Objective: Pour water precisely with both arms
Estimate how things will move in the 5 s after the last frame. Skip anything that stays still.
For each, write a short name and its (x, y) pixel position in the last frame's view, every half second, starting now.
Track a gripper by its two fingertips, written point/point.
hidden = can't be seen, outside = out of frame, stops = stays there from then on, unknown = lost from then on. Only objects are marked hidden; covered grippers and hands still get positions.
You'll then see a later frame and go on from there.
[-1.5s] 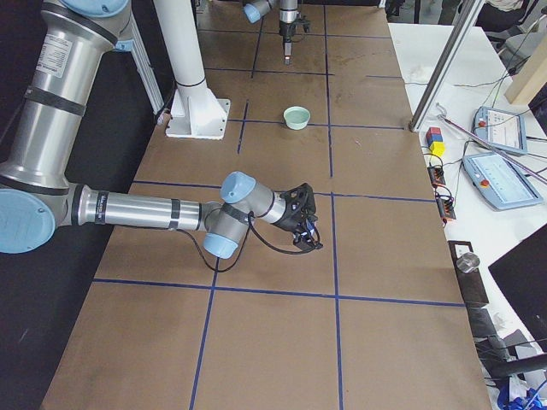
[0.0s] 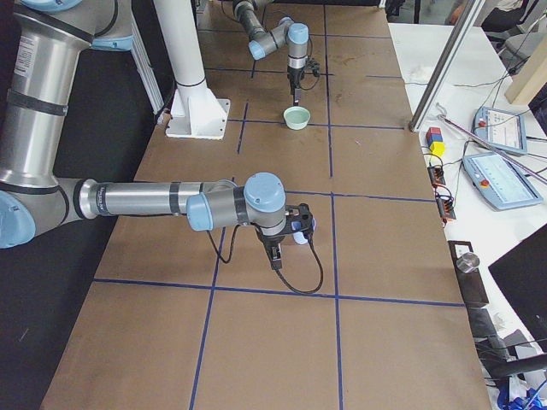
light green bowl: (297, 118) (296, 118) (296, 118) (298, 109) (303, 96) (307, 82) (308, 64) (305, 48) (299, 47) stops
robot's left gripper: (293, 98)/(296, 108) (293, 105)/(295, 113) (294, 110)/(294, 111) (297, 106)/(297, 107) (302, 93)/(302, 93) (308, 75)/(308, 75) (311, 55)/(311, 55) (307, 41)/(307, 42) (301, 42)/(301, 42) stops

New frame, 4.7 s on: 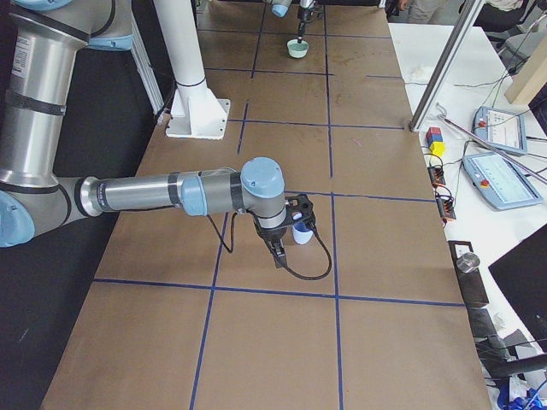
robot's left gripper: (300, 43)/(300, 43) (300, 44)/(300, 44) (300, 44)/(300, 44) (305, 35)/(303, 39) (315, 18)/(314, 23) (318, 8)/(317, 13) (311, 5)/(309, 11) outside outside stops
robot's right gripper: (272, 236)/(280, 263) (272, 235)/(280, 263) (272, 235)/(280, 263) (272, 235)/(281, 263) (271, 236)/(280, 264) (271, 237)/(279, 265) (272, 241)/(279, 269) (272, 246)/(278, 274) (268, 254)/(273, 283) (272, 252)/(277, 280) (276, 253)/(282, 282)

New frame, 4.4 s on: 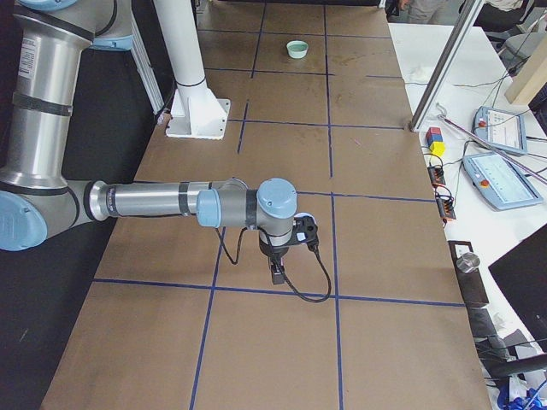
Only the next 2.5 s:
robot's right gripper: (270, 252)/(276, 280) (275, 254)/(281, 283) (278, 250)/(284, 279) (280, 243)/(287, 271) (278, 247)/(284, 276) (282, 244)/(285, 272)

